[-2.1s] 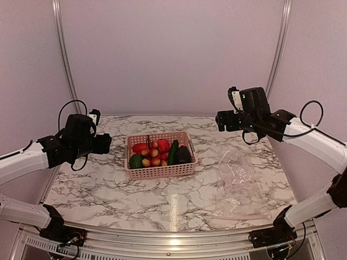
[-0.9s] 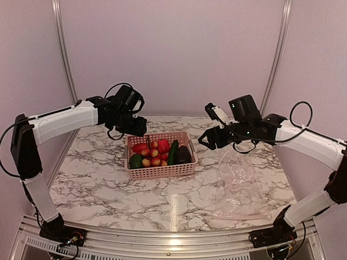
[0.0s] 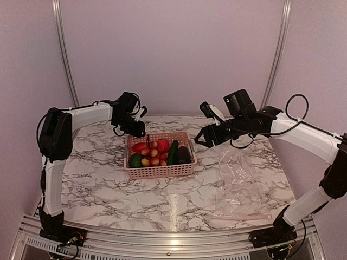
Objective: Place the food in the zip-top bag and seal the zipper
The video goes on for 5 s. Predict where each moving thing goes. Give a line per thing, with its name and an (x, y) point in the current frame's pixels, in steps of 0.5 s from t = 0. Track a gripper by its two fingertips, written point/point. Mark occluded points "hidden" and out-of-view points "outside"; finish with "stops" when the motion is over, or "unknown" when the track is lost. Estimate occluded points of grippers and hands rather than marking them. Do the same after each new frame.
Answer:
pink plastic basket: (160, 155) (159, 155) (150, 158) (147, 160) (147, 159) (145, 159) (132, 172) (127, 177) stops
clear zip-top bag: (240, 186) (240, 186) (240, 186) (240, 186) (240, 186) (240, 186) (240, 186) (240, 186) (240, 186) (240, 186) (231, 178)
red bell pepper: (162, 146) (159, 145) (143, 149) (139, 151) (139, 151) (134, 152) (121, 166) (115, 172) stops
bunch of red-yellow lychees: (153, 155) (153, 157) (150, 162) (148, 164) (149, 164) (149, 164) (137, 179) (134, 183) stops
green cucumber: (172, 153) (170, 151) (158, 150) (155, 151) (154, 150) (149, 150) (136, 162) (130, 166) stops
dark purple eggplant: (183, 155) (181, 152) (168, 147) (165, 147) (164, 147) (159, 145) (146, 156) (140, 159) stops
red-orange mango: (140, 148) (137, 151) (128, 161) (126, 164) (127, 164) (128, 168) (114, 184) (110, 190) stops
green avocado: (136, 161) (137, 165) (140, 174) (142, 177) (143, 176) (150, 176) (140, 193) (138, 197) stops
robot's left gripper: (137, 133)/(144, 135) (132, 137)/(136, 139) (116, 155)/(119, 155) (118, 147)/(125, 148) (130, 142)/(135, 142) (125, 147)/(126, 147) (108, 162)/(109, 162) (104, 147)/(114, 147) (176, 156)/(186, 160) (204, 199)/(213, 204) (216, 208)/(222, 209)
robot's right gripper: (195, 141)/(206, 137) (194, 143)/(205, 138) (195, 148)/(205, 143) (197, 150)/(207, 146) (202, 149)/(212, 145) (202, 150)/(213, 147) (204, 161)/(215, 157) (215, 168)/(225, 166) (230, 170)/(240, 171) (236, 178)/(245, 178) (234, 182)/(243, 181)

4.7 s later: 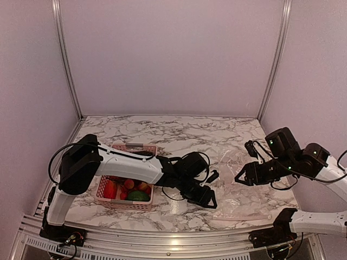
clear zip-top bag: (240, 186) (224, 173) (209, 160) (196, 149) (191, 146) (189, 144) (187, 142) (184, 140) (182, 138) (180, 134) (178, 126)
robot's left gripper: (207, 205)/(216, 208) (220, 209)/(221, 209) (206, 172)/(206, 172) (179, 155)/(179, 155) (177, 149)/(177, 149) (176, 147)/(176, 147) (176, 145)/(176, 145) (174, 146)/(174, 146) (174, 146)/(174, 146) (165, 130)/(171, 125) (158, 118)/(170, 116)
robot's right gripper: (235, 179)/(245, 179) (234, 183)/(242, 183) (225, 168)/(234, 166) (213, 157)/(221, 151) (205, 166)/(212, 158) (198, 168)/(205, 157) (201, 169)/(208, 158) (202, 158)/(208, 151) (199, 157)/(203, 152) (200, 145)/(200, 145) (193, 122)/(193, 122)

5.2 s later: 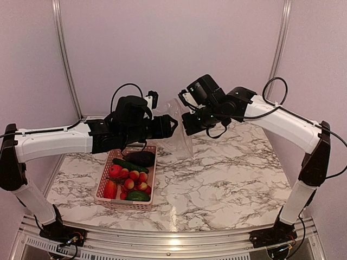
clear zip-top bag: (175, 128) (180, 129) (190, 131) (188, 126) (188, 123) (191, 124) (199, 121) (222, 116) (244, 118) (228, 142) (223, 143)
robot's left gripper: (162, 125)/(177, 123) (172, 122)/(189, 121) (175, 125)/(185, 126) (188, 126)/(189, 126) (190, 123)/(190, 123) (172, 126)/(172, 126) (171, 128)/(182, 124) (152, 121)/(170, 117) (138, 131)/(151, 133) (125, 153)/(140, 156) (124, 158)/(139, 154)
robot's right gripper: (188, 126)/(188, 126) (189, 126)/(189, 126) (189, 123)/(189, 123) (192, 120)/(196, 120) (196, 116)/(198, 116) (209, 119)/(209, 119) (213, 115)/(213, 115) (232, 110)/(232, 110) (243, 111)/(243, 111) (219, 136)/(219, 136) (213, 137)/(213, 137)

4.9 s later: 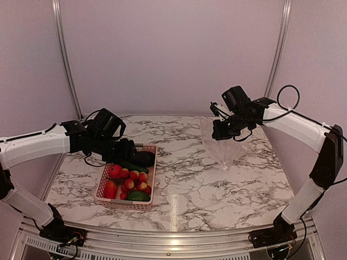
clear zip-top bag: (223, 142) (221, 145) (222, 147) (222, 148) (222, 148) (221, 147) (218, 142) (214, 139) (208, 135) (205, 134) (205, 140)
red bell pepper: (115, 172) (115, 172) (115, 172) (116, 172) (119, 172) (121, 161) (130, 139) (169, 122) (185, 122) (188, 130) (195, 139)
robot's left gripper: (123, 157)/(138, 155) (123, 159)/(136, 150) (118, 156)/(131, 147) (108, 165)/(123, 156) (111, 172)/(124, 164) (113, 165)/(123, 159) (121, 137)/(131, 130) (160, 115)/(170, 109) (181, 115)/(190, 110) (176, 121)/(186, 117) (175, 115)/(197, 109)
robot's right gripper: (213, 137)/(213, 137) (214, 140)/(214, 140) (215, 142)/(215, 142) (214, 143)/(214, 143) (214, 143)/(214, 143) (215, 143)/(215, 143) (210, 137)/(210, 137) (204, 132)/(204, 132) (198, 127)/(198, 127) (196, 121)/(196, 121) (195, 121)/(195, 121)

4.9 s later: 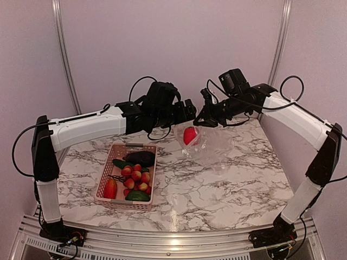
clear zip-top bag: (205, 142) (205, 136) (213, 128) (222, 129) (215, 133) (211, 136) (211, 137) (212, 138) (212, 138) (213, 137) (227, 128)
red bell pepper: (191, 136) (206, 148) (207, 149) (221, 145) (222, 143) (221, 143) (221, 143) (220, 143) (220, 144) (220, 144) (227, 143)
bunch of red-yellow lychees: (136, 180) (136, 180) (136, 180) (136, 180) (136, 180) (136, 180) (136, 180) (136, 180) (136, 180) (137, 164) (143, 140)
robot's left gripper: (175, 117)/(195, 110) (170, 107)/(188, 102) (160, 119)/(182, 118) (107, 130)/(129, 126) (98, 166)/(112, 157) (102, 173)/(111, 164) (106, 177)/(114, 168) (109, 179)/(114, 172) (113, 173)/(114, 171) (119, 154)/(120, 154) (131, 114)/(132, 113)
robot's right gripper: (194, 123)/(194, 123) (200, 122)/(200, 122) (218, 112)/(218, 112) (233, 115)/(233, 115) (208, 127)/(208, 127) (202, 129)/(202, 129) (205, 131)/(205, 131) (206, 131)/(206, 131) (207, 132)/(207, 132) (209, 133)/(209, 133) (234, 123)/(234, 123)

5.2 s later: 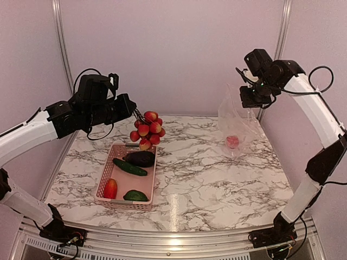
clear zip-top bag: (236, 122) (215, 135) (201, 138) (194, 136) (196, 136) (199, 138) (206, 136) (207, 135) (204, 134) (198, 144) (223, 144)
red bell pepper: (232, 142) (226, 144) (214, 147) (202, 149) (203, 150) (208, 152) (220, 150) (220, 149) (217, 146) (205, 160) (234, 147)
bunch of red-yellow lychees: (147, 129) (160, 116) (174, 106) (178, 118) (180, 123) (181, 127) (183, 132) (185, 133) (184, 132) (181, 133) (197, 141)
robot's left gripper: (134, 106)/(135, 106) (144, 93)/(145, 92) (152, 83)/(152, 83) (158, 100)/(159, 100) (151, 109)/(152, 108) (164, 110)/(165, 110) (173, 110)/(174, 109) (178, 111)/(179, 111) (179, 109)/(180, 108) (175, 94)/(186, 84) (147, 129)/(158, 124)
robot's right gripper: (246, 105)/(246, 105) (205, 129)/(205, 129) (191, 125)/(191, 125) (189, 120)/(189, 120) (190, 118)/(190, 118) (190, 118)/(190, 118) (191, 116)/(191, 116) (188, 118)/(188, 118) (186, 114)/(186, 114) (196, 109)/(196, 109) (199, 123)/(199, 123)

